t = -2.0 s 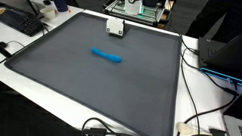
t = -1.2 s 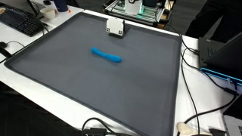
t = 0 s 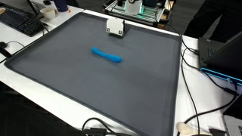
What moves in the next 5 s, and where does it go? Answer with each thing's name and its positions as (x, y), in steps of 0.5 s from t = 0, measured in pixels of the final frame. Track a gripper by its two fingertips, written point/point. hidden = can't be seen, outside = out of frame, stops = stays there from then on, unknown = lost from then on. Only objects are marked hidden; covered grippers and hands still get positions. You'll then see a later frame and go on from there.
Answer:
white dough cutter: (115, 27) (115, 27) (115, 27) (114, 27) (114, 27) (114, 26) (116, 24) (118, 23) (119, 29) (119, 34) (119, 36)
gripper: (124, 2)/(120, 7) (121, 11)/(117, 18) (120, 16)/(115, 23) (118, 22)/(116, 25) (116, 25)/(115, 25) (115, 24)/(115, 24) (116, 19)/(116, 19) (122, 19)/(122, 19) (122, 25)/(123, 25) (121, 29)/(122, 30) (121, 29)/(122, 30)

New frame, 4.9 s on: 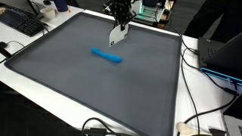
white dough cutter: (119, 35) (121, 40) (119, 46) (118, 50) (116, 52) (116, 54) (116, 55) (115, 55) (116, 55) (116, 55) (117, 53)
gripper: (121, 29)/(122, 30) (124, 34)/(124, 35) (122, 40)/(122, 40) (119, 44)/(120, 44) (118, 46)/(119, 46) (118, 48)/(119, 48) (118, 49)/(118, 49) (117, 50)/(118, 50) (117, 50)/(118, 50) (117, 49)/(118, 49) (118, 47)/(119, 47)

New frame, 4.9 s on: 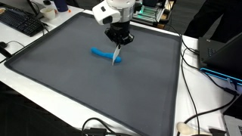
white dough cutter: (117, 54) (116, 52) (113, 50) (110, 48) (109, 49) (107, 52) (107, 54) (107, 55) (107, 55) (107, 54) (108, 52)
gripper: (118, 47)/(119, 47) (118, 46)/(119, 46) (116, 43)/(117, 43) (112, 41)/(113, 42) (110, 43)/(111, 43) (109, 46)/(110, 46) (109, 47)/(110, 47) (109, 48)/(110, 49) (109, 48)/(109, 48) (109, 47)/(110, 47) (110, 46)/(111, 46)

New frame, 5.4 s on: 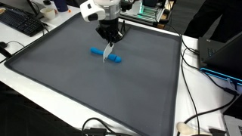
white dough cutter: (109, 51) (107, 48) (106, 43) (107, 43) (104, 43) (101, 46) (100, 48) (99, 49) (99, 51) (99, 52) (99, 50)
gripper: (110, 45)/(111, 45) (109, 41)/(110, 42) (108, 37)/(109, 37) (109, 37)/(109, 37) (105, 37)/(106, 37) (103, 39)/(104, 39) (102, 42)/(103, 42) (101, 43)/(102, 43) (101, 45)/(101, 45) (100, 45)/(101, 46) (100, 43)/(101, 43)

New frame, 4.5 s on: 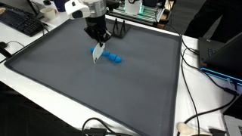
white dough cutter: (99, 52) (99, 50) (99, 48) (97, 45) (95, 43) (93, 44) (92, 46) (92, 47) (92, 48) (93, 46) (93, 44)
gripper: (100, 45)/(101, 46) (100, 43)/(101, 43) (101, 41)/(102, 42) (100, 39)/(101, 40) (96, 36)/(97, 37) (94, 37)/(94, 38) (94, 39)/(94, 39) (93, 41)/(94, 41) (93, 42)/(94, 42) (93, 40)/(94, 40) (94, 38)/(95, 38)

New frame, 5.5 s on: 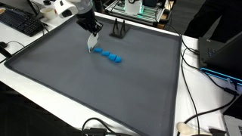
white dough cutter: (93, 42) (92, 35) (99, 31) (107, 28) (110, 27) (112, 27) (113, 26) (114, 26) stops
gripper: (94, 35)/(94, 35) (94, 29)/(94, 29) (100, 24)/(100, 24) (110, 22)/(110, 22) (113, 24)/(113, 24) (115, 24)/(115, 24) (115, 23)/(115, 23) (117, 23)/(117, 23) stops

